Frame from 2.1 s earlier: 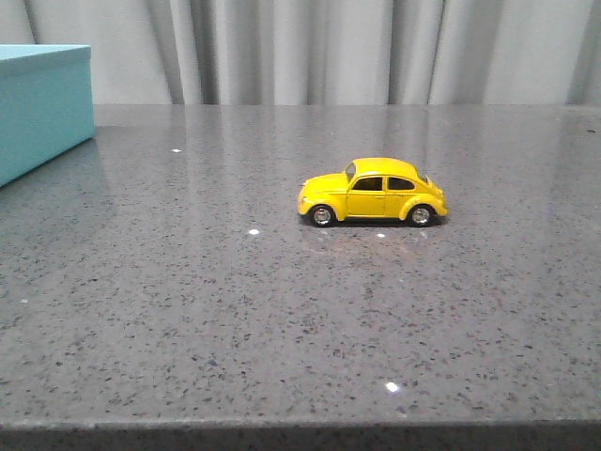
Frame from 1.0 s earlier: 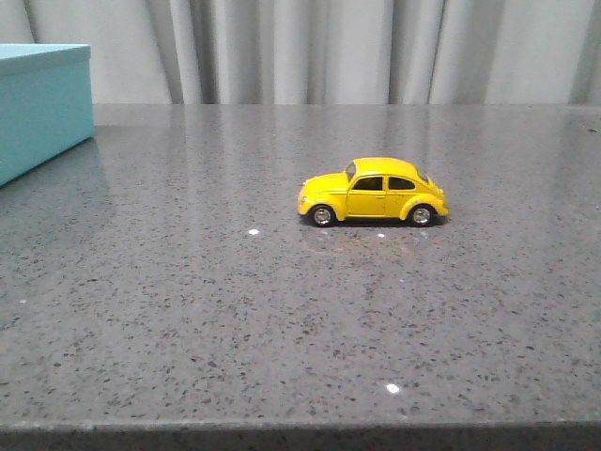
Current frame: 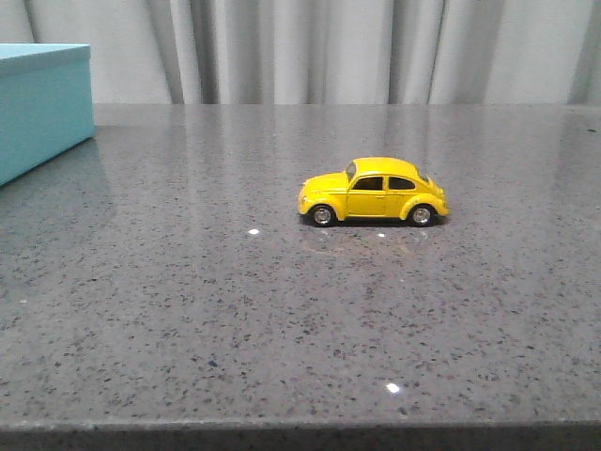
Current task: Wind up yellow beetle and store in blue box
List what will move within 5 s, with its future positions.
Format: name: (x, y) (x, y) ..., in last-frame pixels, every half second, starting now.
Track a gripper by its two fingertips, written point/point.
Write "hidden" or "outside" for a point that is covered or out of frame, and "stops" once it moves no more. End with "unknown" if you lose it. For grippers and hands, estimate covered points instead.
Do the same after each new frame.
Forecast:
yellow toy beetle car: (373, 193) (373, 193) (373, 193) (373, 193) (373, 193) (370, 193) (366, 193) (385, 193) (426, 193) (535, 194) (591, 192)
robot's right gripper: outside outside (541, 39)/outside (361, 67)/(424, 84) (339, 119)/(402, 129) (333, 152)/(396, 162) (332, 156)/(395, 164) (338, 155)/(400, 161) (396, 161)/(458, 163) (551, 158)/outside outside

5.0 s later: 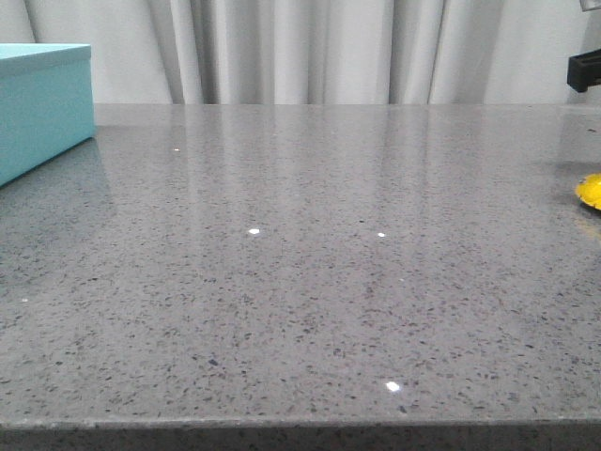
yellow toy beetle car: (591, 192) hidden (561, 186) (432, 187) (304, 187) (202, 188) (202, 188) (202, 188) (204, 183) (185, 112) (147, 24)
robot's left gripper: outside outside outside outside outside outside (135, 8)/(144, 36) (205, 103)/(209, 128) (211, 144)/(214, 170) (211, 97)/(214, 116) outside

